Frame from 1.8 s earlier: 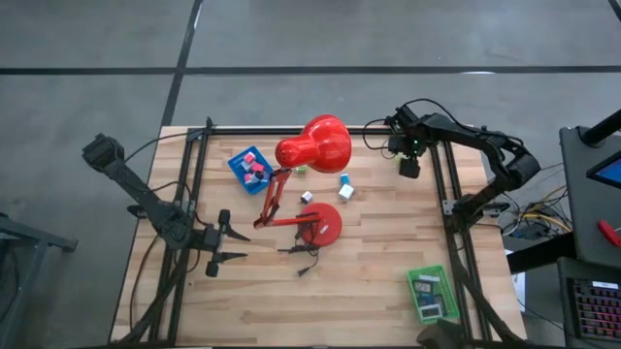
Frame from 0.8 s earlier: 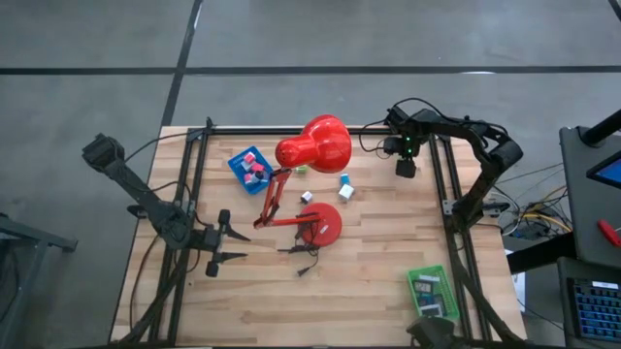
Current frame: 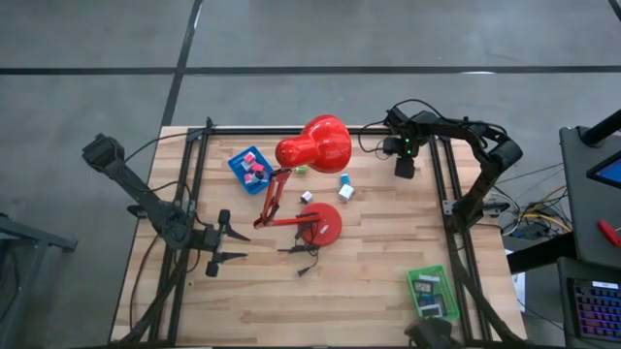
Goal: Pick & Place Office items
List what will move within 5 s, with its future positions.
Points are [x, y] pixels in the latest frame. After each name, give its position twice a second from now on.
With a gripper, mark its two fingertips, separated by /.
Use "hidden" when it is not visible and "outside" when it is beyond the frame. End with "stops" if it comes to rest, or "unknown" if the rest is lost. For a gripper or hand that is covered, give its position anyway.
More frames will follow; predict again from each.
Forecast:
robot's left gripper: [250, 241]/[248, 255] [250, 236]/[249, 250] [249, 218]/[251, 231] [255, 197]/[259, 210] [255, 169]/[258, 181] [273, 157]/[276, 169] [284, 146]/[287, 158] [288, 146]/[290, 157] [289, 143]/[292, 155] stops
robot's right gripper: [401, 166]/[402, 161] [397, 165]/[397, 160] [370, 150]/[371, 144] [332, 154]/[333, 148] [311, 157]/[310, 150] [304, 157]/[303, 151] [291, 157]/[290, 150] [286, 154]/[284, 147] stops

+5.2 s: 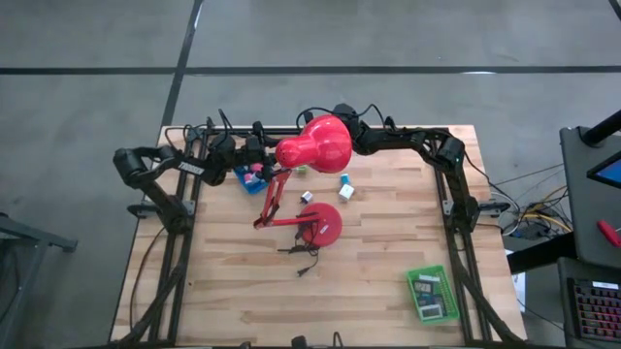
small green and white block: hidden hidden hidden hidden [259, 155] [254, 157] [250, 162] [250, 165] hidden hidden hidden
robot's left gripper: [291, 143]/[292, 151] [289, 144]/[291, 151] [289, 145]/[290, 152] [281, 145]/[283, 152] [264, 151]/[267, 157] [255, 156]/[259, 161] [250, 161]/[254, 165] [250, 162]/[254, 166] [251, 159]/[258, 166] [252, 153]/[260, 163] [256, 156]/[262, 168]
robot's right gripper: [285, 156]/[283, 149] [284, 157]/[282, 150] [284, 159]/[281, 142] [284, 165]/[279, 148] [286, 171]/[283, 157] [306, 173]/[305, 159] [333, 187]/[333, 172] [336, 194]/[335, 178] [336, 194]/[335, 179] [339, 203]/[338, 188] [352, 210]/[351, 196]

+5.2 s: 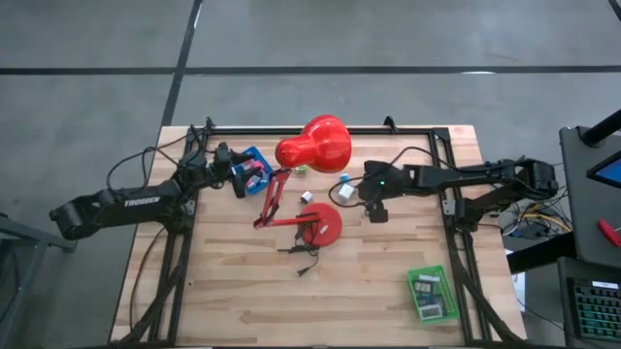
robot's right gripper: [356, 204]/[355, 190] [357, 209]/[352, 193] [347, 204]/[342, 188] [346, 191]/[343, 175] [346, 189]/[344, 173] [344, 180]/[345, 165] [352, 171]/[355, 156] [356, 186]/[357, 171] [355, 158]/[359, 146] [354, 159]/[358, 147] [348, 168]/[351, 156]

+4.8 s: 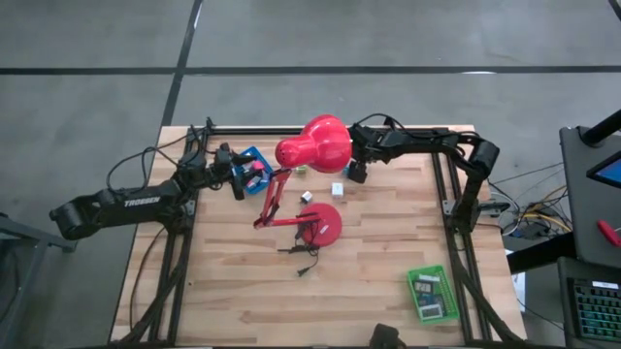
robot's left gripper: [258, 158]/[262, 170] [258, 158]/[262, 170] [258, 158]/[262, 170] [258, 158]/[262, 170] [261, 165]/[264, 176] [276, 162]/[280, 173] [284, 160]/[288, 172] stops
robot's right gripper: [351, 163]/[355, 151] [343, 175]/[345, 163] [341, 180]/[343, 168] [334, 174]/[337, 162] [338, 180]/[340, 168] [343, 178]/[344, 166] [345, 174]/[345, 162] [342, 176]/[341, 161] [340, 178]/[339, 163] [339, 177]/[338, 163] [337, 177]/[336, 172]

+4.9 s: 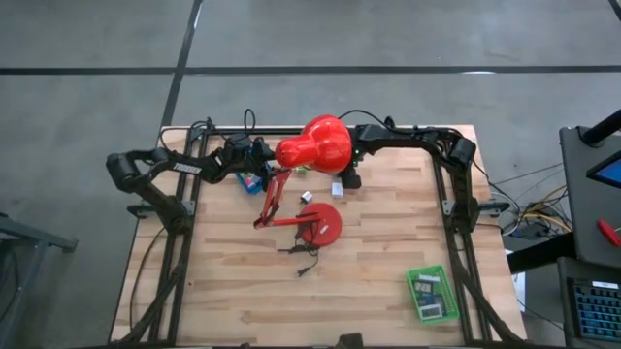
robot's left gripper: [286, 158]/[289, 170] [286, 158]/[289, 170] [289, 156]/[291, 168] [292, 147]/[294, 161] [286, 141]/[289, 156] [287, 138]/[289, 153] [291, 138]/[293, 154] [297, 140]/[298, 156] [302, 138]/[303, 155] [302, 142]/[303, 153] [302, 146]/[302, 154]
robot's right gripper: [337, 177]/[336, 171] [335, 177]/[334, 171] [319, 165]/[318, 159] [300, 151]/[300, 145] [295, 151]/[295, 144] [298, 152]/[297, 145] [296, 151]/[295, 144] [296, 153]/[295, 146] [296, 154]/[295, 147] stops

